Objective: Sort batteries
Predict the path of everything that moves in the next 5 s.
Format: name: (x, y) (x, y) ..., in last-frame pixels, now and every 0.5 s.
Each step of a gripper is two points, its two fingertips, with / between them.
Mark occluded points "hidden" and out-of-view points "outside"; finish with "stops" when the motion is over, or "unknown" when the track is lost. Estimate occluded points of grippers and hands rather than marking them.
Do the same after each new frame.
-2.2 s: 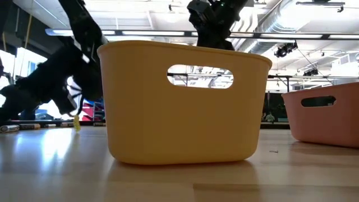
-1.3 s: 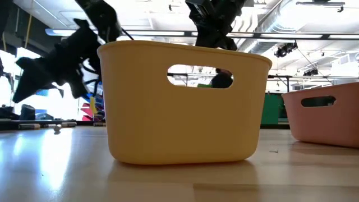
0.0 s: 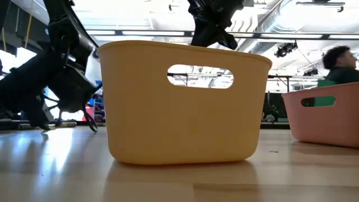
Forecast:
silver and black battery: hidden (24, 130) (37, 129) (50, 128) (59, 128) (63, 127) (75, 119) (90, 108) hidden hidden hidden
robot's left gripper: outside (25, 134)/(25, 134) (63, 92)/(63, 92) (69, 110)/(64, 113) (66, 125)/(59, 128) (59, 133)/(59, 133) (76, 122)/(76, 122) (99, 103)/(99, 103) (151, 35)/(151, 35) (170, 40)/(168, 25) (127, 41)/(129, 29)
robot's right gripper: (190, 54)/(190, 54) (190, 54)/(190, 54) (190, 52)/(190, 52) (191, 52)/(191, 52) (191, 52)/(191, 52) (191, 51)/(191, 51) (191, 51)/(191, 51) (196, 37)/(196, 37) (224, 23)/(224, 23) (237, 25)/(237, 25) (200, 41)/(201, 41)

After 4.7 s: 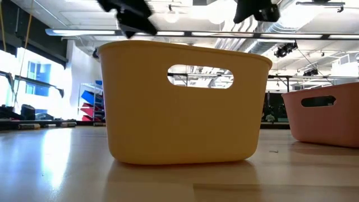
robot's left gripper: (156, 35)/(152, 19) (111, 52)/(116, 36) (107, 55)/(112, 40) (117, 28)/(122, 15) (133, 34)/(138, 23) (145, 65)/(149, 57) (141, 105)/(134, 109) (137, 123)/(130, 126) (134, 127)/(127, 129) (120, 135)/(119, 135) (135, 86)/(135, 86)
robot's right gripper: (235, 23)/(235, 23) (176, 74)/(177, 76) (168, 129)/(168, 127) (182, 123)/(182, 124) (246, 51)/(245, 53) (350, 95)/(350, 99) (330, 87)/(333, 97) (296, 79)/(304, 92) (289, 79)/(297, 92) (286, 77)/(295, 90) (283, 75)/(291, 89)

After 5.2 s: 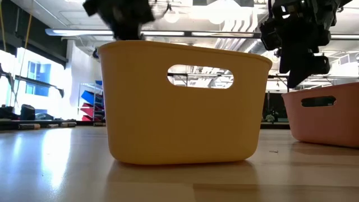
silver and black battery: hidden hidden hidden hidden hidden hidden hidden hidden (100, 129) (82, 129) (71, 129)
robot's left gripper: (150, 57)/(150, 57) (152, 56)/(152, 55) (134, 41)/(136, 37) (111, 6)/(114, 0) (106, 8)/(109, 2) (107, 7)/outside outside outside outside outside (95, 7)/outside
robot's right gripper: (281, 76)/(289, 89) (254, 76)/(264, 89) (251, 139)/(265, 141) (264, 136)/(266, 136) (191, 54)/(192, 56) (155, 39)/(160, 63) (146, 92)/(157, 98) (149, 126)/(160, 127) (157, 127)/(158, 127) (165, 54)/(166, 55) (158, 38)/(160, 49)

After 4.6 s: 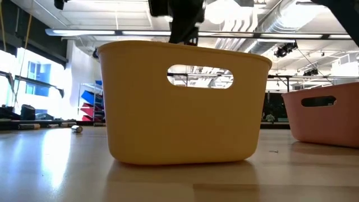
silver and black battery: (77, 129) (69, 129) (66, 129) (67, 129) (67, 129) (67, 129) (65, 129) (72, 122) (93, 107) hidden hidden
robot's left gripper: outside (93, 8)/outside (54, 64)/(49, 57) (59, 86)/(49, 84) (67, 118)/(72, 119) (60, 123)/(73, 123) (57, 132)/(71, 132) (65, 137)/(67, 137) (104, 101)/(104, 100) (132, 57)/(132, 57) (116, 13)/(116, 13)
robot's right gripper: (174, 45)/(174, 46) (159, 34)/(163, 55) (148, 32)/(159, 53) (106, 9)/(125, 36) (135, 6)/(153, 27) (158, 22)/(173, 37) (164, 22)/(175, 38) (179, 28)/(188, 42) (199, 2)/(209, 15) (213, 4)/(226, 14) (216, 90)/(225, 96)

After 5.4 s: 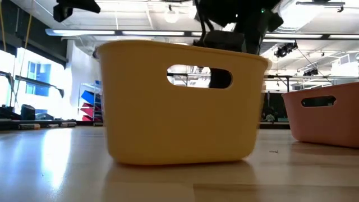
robot's left gripper: (101, 13)/(101, 13) (103, 18)/(103, 18) outside (94, 11)/(94, 10) (95, 33)/(98, 30) (117, 102)/(123, 101) (113, 124)/(119, 125) (113, 129)/(114, 129) (137, 82)/(137, 82) (129, 79)/(129, 79) (123, 85)/(123, 85)
robot's right gripper: (207, 112)/(215, 120) (203, 137)/(212, 136) (221, 121)/(222, 121) (163, 65)/(166, 71) (130, 26)/(149, 53) (176, 21)/(185, 30) (183, 28)/(187, 38) (182, 28)/(187, 38) (187, 44)/(191, 53) (215, 109)/(225, 114) (231, 138)/(251, 143)

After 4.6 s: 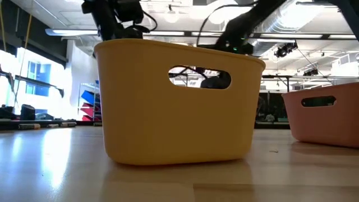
robot's left gripper: (128, 79)/(128, 79) (121, 85)/(121, 85) (123, 81)/(123, 81) (123, 25)/(123, 25) (106, 38)/(106, 38) (91, 62)/(91, 62) (94, 109)/(94, 109) (92, 116)/(92, 116) (64, 109)/(64, 109) (27, 118)/(27, 118) (39, 119)/(39, 119)
robot's right gripper: (223, 124)/(237, 128) (240, 141)/(259, 144) (257, 143)/(267, 142) (203, 98)/(204, 99) (181, 76)/(182, 78) (187, 79)/(191, 99) (187, 63)/(194, 79) (189, 65)/(197, 80) (206, 73)/(207, 81) (195, 66)/(196, 76) (190, 63)/(193, 74)

